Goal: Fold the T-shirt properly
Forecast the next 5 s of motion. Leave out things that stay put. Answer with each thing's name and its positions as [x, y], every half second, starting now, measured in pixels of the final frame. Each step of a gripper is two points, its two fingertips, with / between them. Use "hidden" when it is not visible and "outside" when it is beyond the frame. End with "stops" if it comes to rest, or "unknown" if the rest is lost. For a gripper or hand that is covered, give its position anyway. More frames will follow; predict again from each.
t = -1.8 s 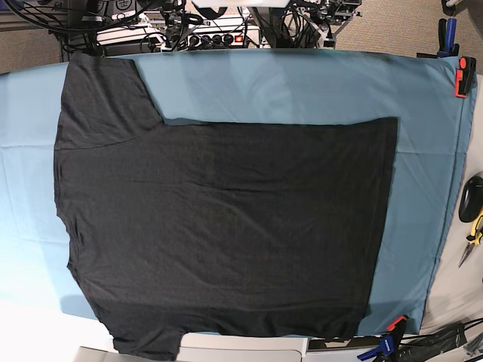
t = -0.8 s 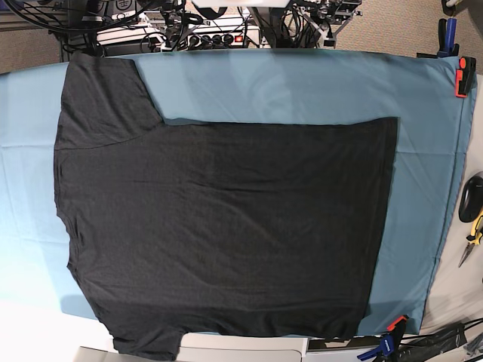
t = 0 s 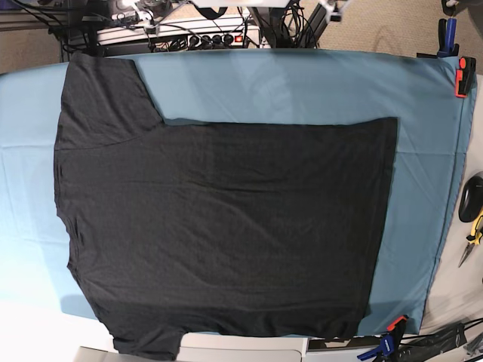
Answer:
robot's left gripper: outside outside [346, 6]/[341, 3] [347, 55]/[342, 52] [366, 80]/[362, 79] [354, 94]/[350, 94] [372, 85]/[369, 83] [363, 81]/[359, 79] [355, 76]/[351, 74] stops
robot's right gripper: [166, 6]/[165, 6] outside [76, 17]/[76, 17] [52, 61]/[52, 61] [87, 86]/[87, 86] [58, 111]/[57, 111] outside [16, 133]/[15, 133] [41, 122]/[41, 121] [52, 102]/[49, 99] [70, 94]/[67, 88]

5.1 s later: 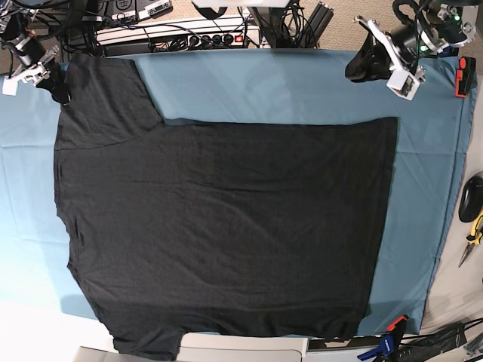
robot's left gripper: [356, 80]/[352, 77] [357, 84]/[353, 81] [386, 135]/[371, 131] [401, 135]/[389, 138] [447, 136]/[437, 141] [421, 127]/[411, 131] [413, 127]/[404, 131] [395, 130]/[385, 132] [391, 130]/[390, 130] [394, 131]/[393, 131] [391, 133]/[390, 133]
robot's right gripper: [76, 94]/[73, 88] [82, 87]/[82, 86] [83, 86]/[83, 86] [83, 86]/[83, 86] [83, 86]/[83, 86] [83, 86]/[83, 86] [83, 86]/[83, 86] [83, 86]/[83, 86] [85, 90]/[85, 89] stops

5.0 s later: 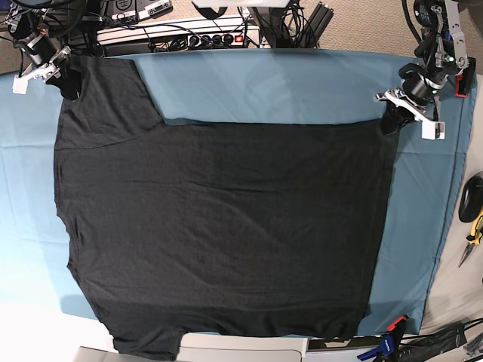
black T-shirt: [211, 216] [211, 213] [211, 210] [211, 207] [209, 196] [207, 185] [204, 177] [202, 168] [200, 159] stops
robot's left gripper: [391, 133]/[390, 133] [388, 124]/[386, 124] [383, 108]/[382, 108] [385, 97]/[384, 97] [378, 82]/[377, 82] [391, 74]/[390, 74] [393, 65]/[392, 64] [389, 46]/[388, 46] [387, 38]/[386, 38] [385, 27]/[384, 26] [382, 32]/[381, 31]
robot's right gripper: [86, 89]/[85, 89] [90, 82]/[90, 81] [81, 68]/[81, 68] [73, 59]/[73, 59] [73, 43]/[73, 42] [42, 46]/[42, 46] [36, 42]/[36, 42] [37, 28]/[37, 28] [46, 8]/[46, 8] outside [52, 1]/[51, 1]

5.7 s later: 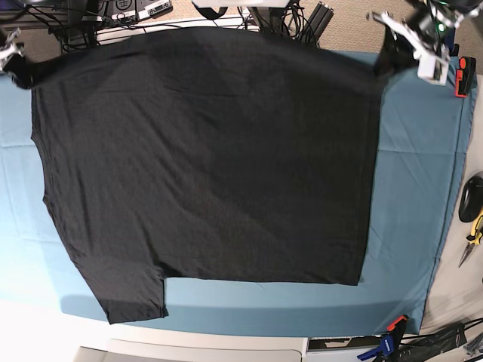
black T-shirt: [199, 164] [200, 181] [203, 192] [204, 197] [203, 199] stops
robot's left gripper: [384, 76]/[382, 75] [400, 112]/[398, 111] [412, 130]/[410, 130] [413, 131]/[411, 130] [416, 133]/[414, 133] [392, 143]/[390, 142] [384, 156]/[382, 155] [387, 165]/[386, 164] [388, 166]/[386, 165] [389, 168]/[387, 167] [400, 174]/[376, 163]
robot's right gripper: [35, 77]/[35, 77] [55, 124]/[54, 124] [58, 156]/[58, 156] [57, 178]/[56, 179] [45, 180]/[44, 180] [35, 167]/[34, 167] [32, 170]/[31, 170] [31, 176]/[30, 176] stops

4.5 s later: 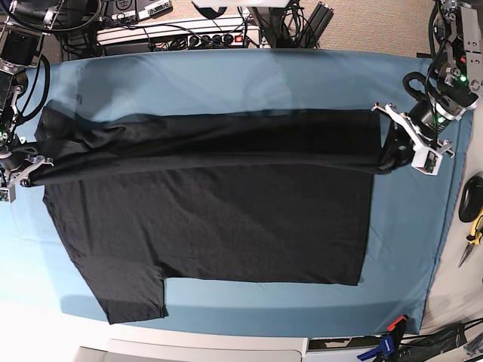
robot's left gripper: [389, 168]/[387, 167] [400, 174]/[376, 163] [400, 174]/[376, 163] [400, 175]/[376, 163] [400, 175]/[376, 163] [400, 175]/[376, 163] [400, 175]/[376, 163] [400, 175]/[376, 163] [399, 172]/[375, 161] [389, 146]/[365, 136] [378, 135]/[356, 125]
robot's right gripper: [32, 176]/[31, 176] [32, 176]/[31, 176] [48, 184]/[47, 184] [56, 193]/[55, 193] [80, 207]/[79, 208] [89, 209]/[88, 209] [113, 225]/[112, 225] [122, 220]/[106, 223] [112, 215]/[96, 214] [55, 139]/[42, 134] [44, 108]/[37, 97]

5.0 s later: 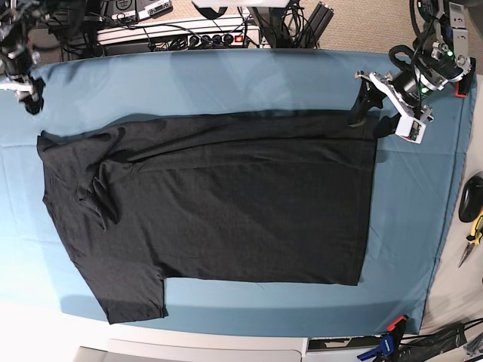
robot's left gripper: [378, 135]/[356, 125] [378, 135]/[356, 125] [379, 135]/[356, 124] [379, 135]/[356, 124] [380, 135]/[357, 124] [380, 135]/[357, 124] [380, 135]/[357, 124] [380, 135]/[357, 124] [383, 131]/[361, 125] [404, 130]/[385, 136] [380, 129]/[363, 134]
robot's right gripper: [44, 108]/[37, 97] [54, 134]/[52, 121] [54, 150]/[52, 136] [27, 155]/[24, 142] [45, 142]/[42, 128] [49, 158]/[46, 144] [43, 162]/[41, 148] [60, 168]/[57, 161] [61, 166]/[60, 165] stops

